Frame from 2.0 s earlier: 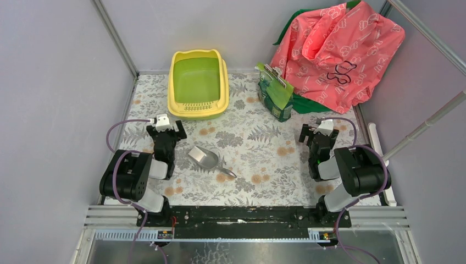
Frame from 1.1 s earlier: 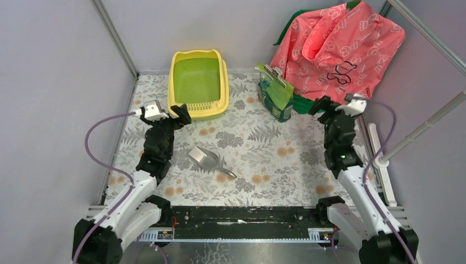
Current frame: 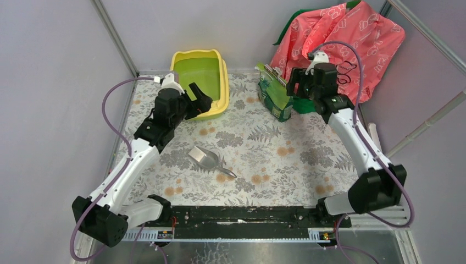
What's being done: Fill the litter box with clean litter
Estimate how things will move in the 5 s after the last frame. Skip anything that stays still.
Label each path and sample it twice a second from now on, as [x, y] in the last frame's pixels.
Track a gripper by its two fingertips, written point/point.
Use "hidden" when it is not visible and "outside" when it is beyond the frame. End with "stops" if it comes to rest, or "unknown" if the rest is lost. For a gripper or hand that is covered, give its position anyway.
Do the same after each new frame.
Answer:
green litter bag: [275, 93] [275, 93] [275, 94] [280, 118] [281, 138] stops
long thin bag clip: [275, 75] [275, 75] [274, 76] [280, 99] [283, 119] [283, 121] [283, 123] [282, 124] [282, 124] [280, 123] [294, 107]
robot's left gripper: [193, 106]/[211, 99] [197, 109]/[214, 103] [198, 113]/[214, 106] [198, 116]/[214, 110] [195, 122]/[211, 116] [195, 128]/[211, 122] [200, 132]/[215, 127] [224, 137]/[240, 136] [235, 145]/[252, 145] [235, 144]/[252, 145] [231, 144]/[248, 144]
robot's right gripper: [287, 86]/[304, 86] [278, 90]/[294, 87] [282, 95]/[282, 95] [287, 127]/[287, 127] [290, 137]/[290, 137] [286, 134]/[291, 134] [284, 126]/[296, 125] [282, 118]/[296, 115] [280, 117]/[290, 115] [283, 115]/[283, 115] [301, 95]/[301, 95]

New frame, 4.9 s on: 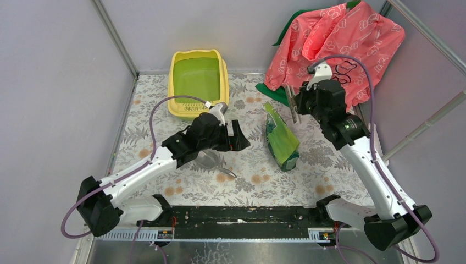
long thin bag clip: [293, 104] [302, 128] [299, 136] [299, 136] [299, 136] [299, 136] hidden hidden hidden hidden hidden
robot's left gripper: [233, 144]/[250, 144] [222, 147]/[239, 147] [219, 149]/[236, 149] [239, 146]/[251, 146] [262, 144]/[271, 145] [267, 141]/[275, 140] [271, 135]/[271, 135] [268, 131]/[268, 131] [256, 136]/[264, 134] [237, 137]/[246, 133] [238, 138]/[247, 134]
robot's right gripper: [297, 97]/[297, 97] [308, 121]/[308, 121] [301, 125]/[314, 125] [299, 126]/[312, 126] [299, 130]/[312, 129] [299, 132]/[312, 131] [298, 133]/[311, 131] [282, 116]/[291, 113] [265, 111]/[274, 107] [268, 108]/[274, 104] [270, 113]/[277, 108]

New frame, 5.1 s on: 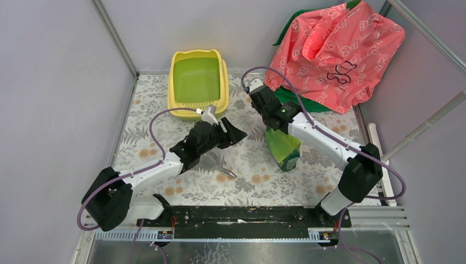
green litter bag: [282, 141] [284, 141] [285, 142] [283, 142] [280, 142] [278, 145] [277, 148] [277, 152] [276, 158] [264, 167] [260, 174]
robot's left gripper: [237, 137]/[246, 134] [237, 137]/[246, 134] [236, 137]/[245, 133] [234, 136]/[243, 133] [235, 137]/[243, 133] [241, 133]/[248, 129] [245, 137]/[254, 130] [251, 134]/[257, 128] [256, 132]/[256, 132] [241, 149]/[241, 149] [235, 169]/[235, 169]
robot's right gripper: [271, 112]/[277, 107] [276, 109]/[280, 105] [279, 106]/[283, 103] [279, 108]/[280, 107] [274, 108]/[274, 108] [262, 119]/[262, 119] [258, 124]/[258, 124] [260, 128]/[260, 128] [258, 134]/[258, 134] [245, 140]/[245, 140] [236, 149]/[236, 149]

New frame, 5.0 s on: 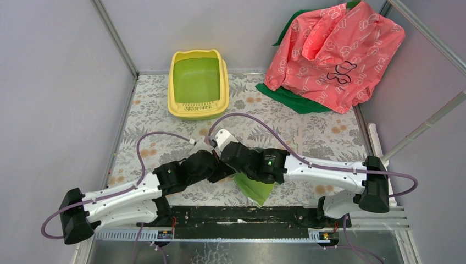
green litter bag: [260, 174] [265, 179] [269, 172] [268, 161] [264, 174] stops
robot's left gripper: [235, 174]/[235, 174] [241, 189]/[241, 189] [248, 166]/[248, 166] [249, 145]/[249, 145] [241, 167]/[241, 167] [226, 173]/[236, 171] [223, 172]/[233, 169] [209, 169]/[226, 164] [192, 167]/[207, 157] [184, 173]/[199, 162] [197, 169]/[208, 158]
robot's right gripper: [235, 153]/[235, 153] [246, 171]/[246, 171] [256, 154]/[256, 154] [257, 133]/[257, 133] [254, 146]/[264, 139] [269, 166]/[280, 162] [269, 167]/[279, 163] [269, 165]/[280, 161] [267, 163]/[278, 159] [264, 165]/[275, 160] [263, 165]/[274, 160]

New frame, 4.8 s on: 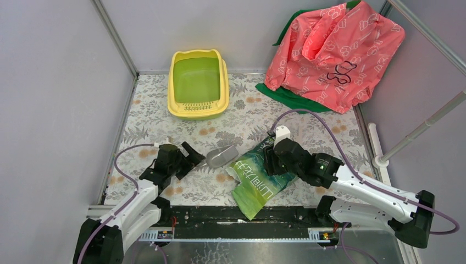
green litter bag: [261, 175] [261, 175] [261, 175] [261, 175] [261, 175] [261, 175] [261, 175] [260, 176] [260, 173] [263, 165] [265, 154]
metal scoop: [216, 158] [217, 159] [218, 158] [218, 158] [216, 149] [211, 147] [210, 147] [213, 150] [224, 147] [235, 138] [246, 128]
robot's left gripper: [193, 169]/[206, 158] [202, 170]/[211, 159] [206, 171]/[209, 166] [207, 164]/[209, 161] [205, 155]/[206, 153] [198, 148]/[200, 146] [198, 154]/[200, 152] [202, 155]/[204, 152] [211, 150]/[213, 148] [228, 143]/[230, 141] [238, 129]/[241, 127]
robot's right gripper: [263, 165]/[274, 160] [263, 165]/[274, 161] [263, 165]/[273, 161] [263, 166]/[273, 161] [264, 166]/[274, 161] [265, 160]/[276, 154] [274, 173]/[291, 168] [274, 194]/[290, 195] [268, 181]/[283, 184] [277, 163]/[292, 167] [274, 154]/[288, 158]

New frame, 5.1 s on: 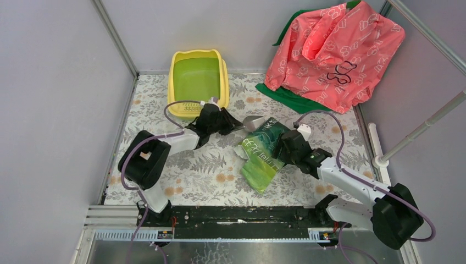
metal scoop: [249, 125] [252, 117] [253, 114] [253, 114] [253, 114] [253, 114] [253, 114] [252, 115] [247, 116] [243, 113] [243, 108]
robot's left gripper: [240, 126]/[242, 124] [215, 102]/[215, 102] [207, 118]/[212, 114] [216, 119]/[222, 115] [223, 122]/[230, 118] [228, 118]/[234, 115] [226, 122]/[233, 118] [222, 122]/[228, 118] [220, 121]/[226, 118] [219, 120]/[224, 116] [224, 119]/[228, 114]
robot's right gripper: [273, 151]/[288, 156] [274, 141]/[289, 145] [260, 112]/[278, 115] [247, 113]/[265, 115] [244, 105]/[262, 108] [246, 111]/[264, 113] [248, 112]/[262, 114] [246, 112]/[261, 114] [241, 112]/[256, 115] [238, 108]/[253, 113] [238, 102]/[253, 107]

